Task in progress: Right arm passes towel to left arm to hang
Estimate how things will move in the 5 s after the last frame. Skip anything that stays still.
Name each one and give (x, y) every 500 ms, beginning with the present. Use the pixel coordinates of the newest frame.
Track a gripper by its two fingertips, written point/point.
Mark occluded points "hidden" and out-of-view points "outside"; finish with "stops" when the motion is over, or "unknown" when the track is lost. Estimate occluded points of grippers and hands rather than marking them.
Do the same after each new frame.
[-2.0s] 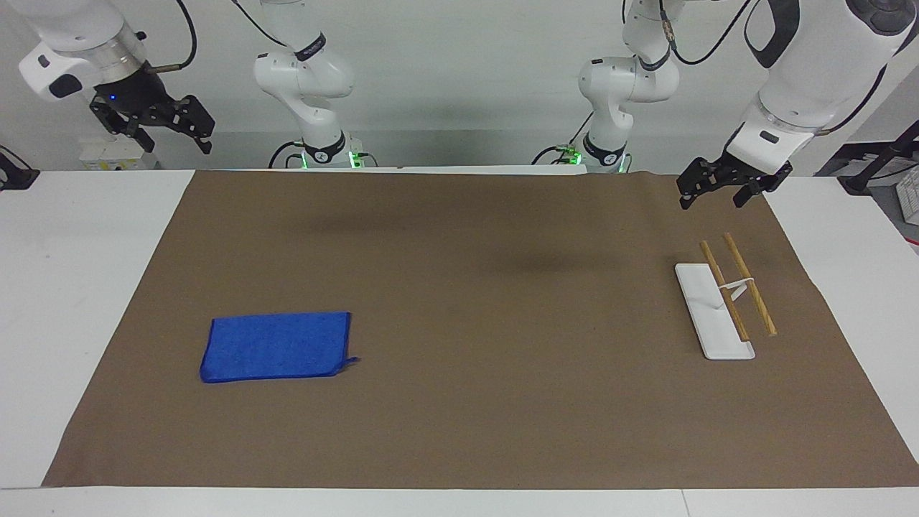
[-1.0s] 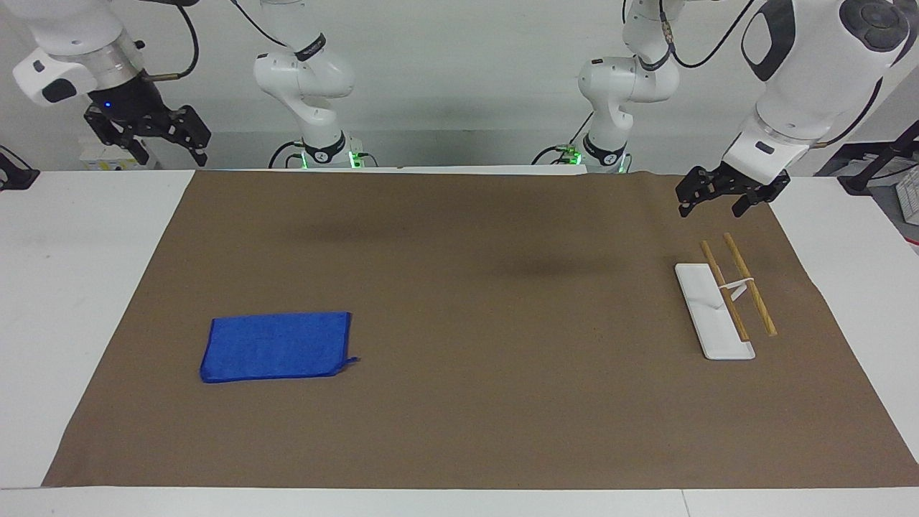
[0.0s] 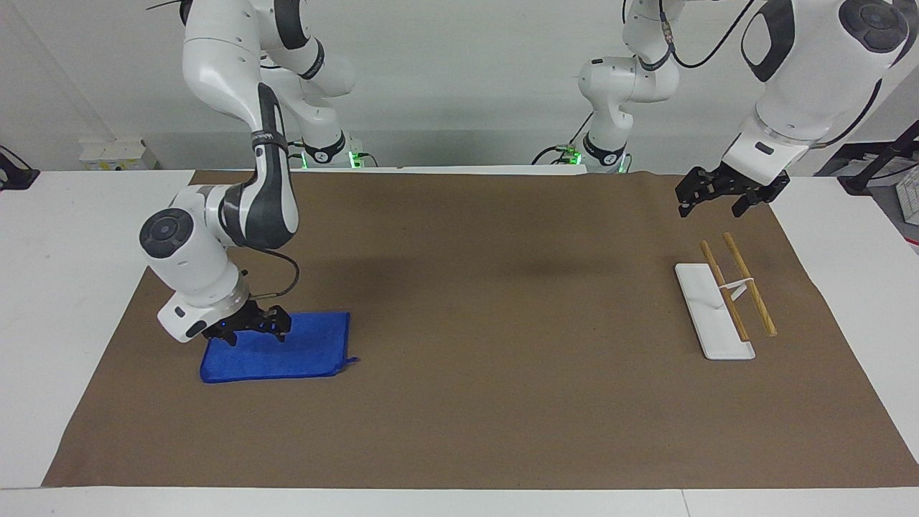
blue towel: (277, 346) (277, 346) (277, 346) (277, 346) (277, 346) (282, 341) (306, 325) (370, 293) (429, 273) (471, 256) (496, 253)
robot's left gripper: (686, 212)/(736, 212) (687, 212)/(736, 212) (687, 212)/(736, 212) (687, 212)/(736, 212) (687, 213)/(736, 212) (687, 213)/(736, 212) (687, 213)/(735, 212) (683, 218)/(732, 214) (660, 226)/(696, 208) (620, 240)/(625, 207) (572, 252)/(571, 218)
robot's right gripper: (235, 341)/(280, 338) (250, 350)/(293, 346) (260, 354)/(301, 349) (260, 353)/(300, 348) (268, 353)/(292, 350) (280, 348)/(283, 348) (294, 323)/(296, 323) (355, 293)/(358, 294) (414, 269)/(416, 270) (452, 250)/(453, 253) (479, 244)/(480, 246)

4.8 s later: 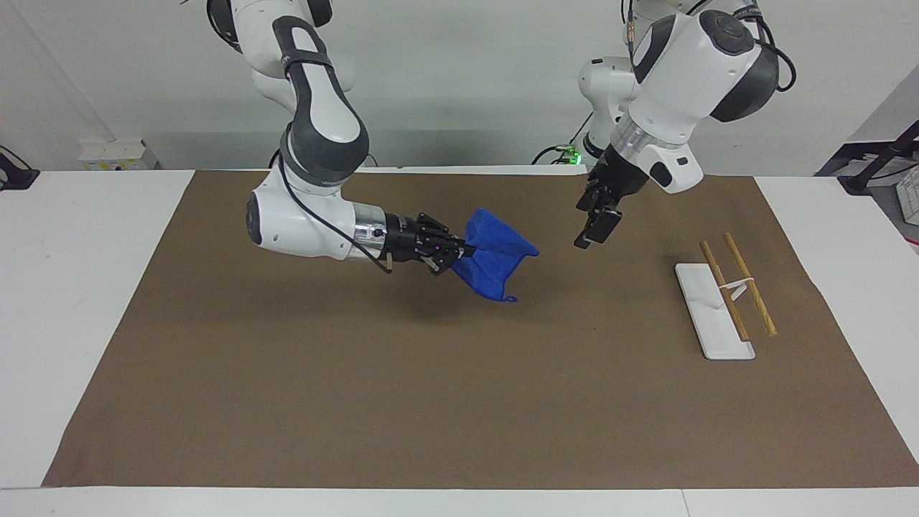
blue towel: (492, 254) (502, 251) (508, 250) (509, 250) (514, 258) (546, 278) (578, 288) (656, 291) (714, 294) (746, 294) (757, 294)
robot's left gripper: (582, 245)/(582, 211) (561, 271)/(561, 237) (535, 266)/(537, 235) (531, 259)/(532, 247) (536, 257)/(536, 256) (552, 264)/(552, 263) (604, 282)/(604, 281) (685, 289)/(685, 288) (758, 289)/(758, 288) (807, 289)/(808, 289) (822, 288)/(823, 288)
robot's right gripper: (471, 247)/(473, 250) (482, 241)/(483, 244) (492, 242)/(493, 244) (491, 242)/(493, 244) (494, 243)/(495, 245) (470, 238)/(489, 258) (343, 289)/(381, 298) (227, 253)/(276, 260) (154, 162)/(212, 170) (143, 166)/(199, 172) (148, 170)/(203, 175)

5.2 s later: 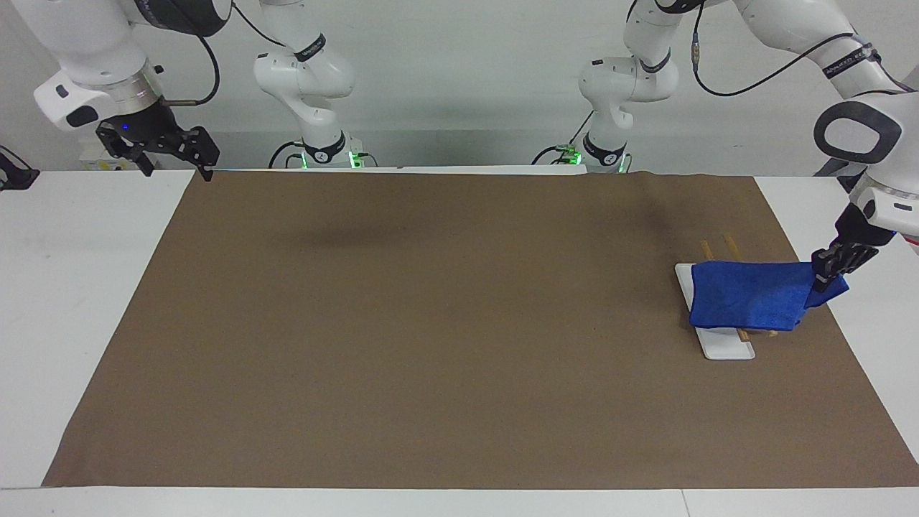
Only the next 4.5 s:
blue towel: (757, 294) (735, 304) stops
robot's left gripper: (820, 289)/(823, 288) (809, 289)/(838, 282) (800, 284)/(846, 280) (750, 247)/(794, 244) (709, 225)/(756, 222) (706, 213)/(755, 211) stops

